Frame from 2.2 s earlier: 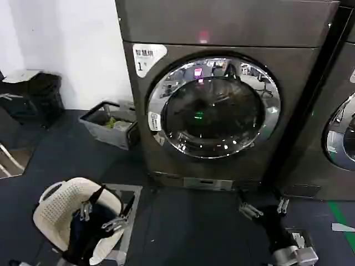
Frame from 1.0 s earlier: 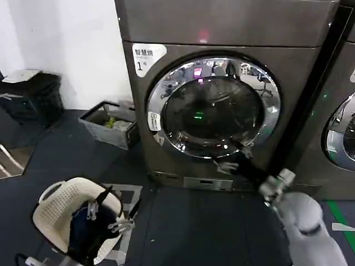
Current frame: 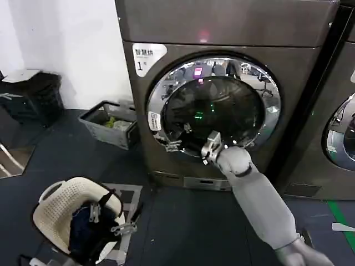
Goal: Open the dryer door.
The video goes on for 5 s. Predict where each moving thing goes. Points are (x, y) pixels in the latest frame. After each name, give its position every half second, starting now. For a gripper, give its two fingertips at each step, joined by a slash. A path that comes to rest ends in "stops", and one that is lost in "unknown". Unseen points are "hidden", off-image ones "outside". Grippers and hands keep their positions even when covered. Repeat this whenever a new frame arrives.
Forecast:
round chrome and glass dryer door: (214, 108) (214, 108) (214, 109) (213, 113) (213, 118) (216, 128) (221, 136) (229, 145) (237, 154) (257, 161) (277, 168)
robot's left gripper: (117, 190)/(140, 200) (119, 192)/(142, 203) (122, 194)/(145, 204) (121, 188)/(142, 197) (112, 178)/(132, 187) (103, 161)/(122, 169) (111, 144)/(126, 152) (129, 143)/(142, 151) (160, 144)/(173, 155) (187, 152)/(198, 167) (215, 161)/(227, 179)
robot's right gripper: (154, 130)/(166, 118) (145, 129)/(158, 117) (147, 136)/(157, 123) (147, 145)/(155, 130) (152, 162)/(158, 143) (163, 187)/(164, 163) (180, 207)/(179, 180) (199, 227)/(195, 197) (247, 211)/(246, 183) (344, 157)/(354, 138) outside

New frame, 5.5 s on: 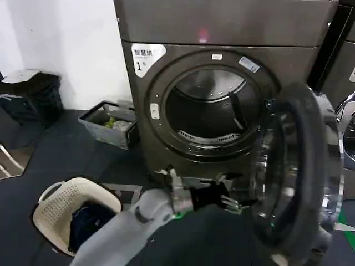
round chrome and glass dryer door: (297, 176) (317, 176) (327, 172) (337, 169) (341, 164) (344, 159) stops
robot's left gripper: (241, 174)/(253, 194) (275, 178)/(290, 200) (303, 175)/(317, 202) (320, 174)/(336, 201) (305, 163)/(320, 186) (287, 155)/(300, 175) (313, 154)/(330, 179) (305, 154)/(323, 180) (256, 158)/(270, 183) (202, 169)/(212, 191) (136, 190)/(142, 212)

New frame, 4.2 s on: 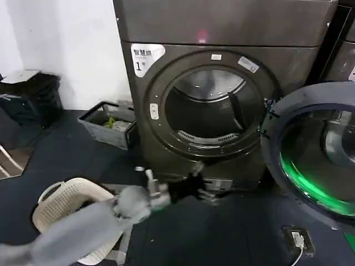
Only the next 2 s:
robot's left gripper: (239, 160)/(252, 186) (175, 178)/(183, 199) (114, 192)/(118, 213) (75, 195)/(76, 216) (62, 198)/(64, 219)

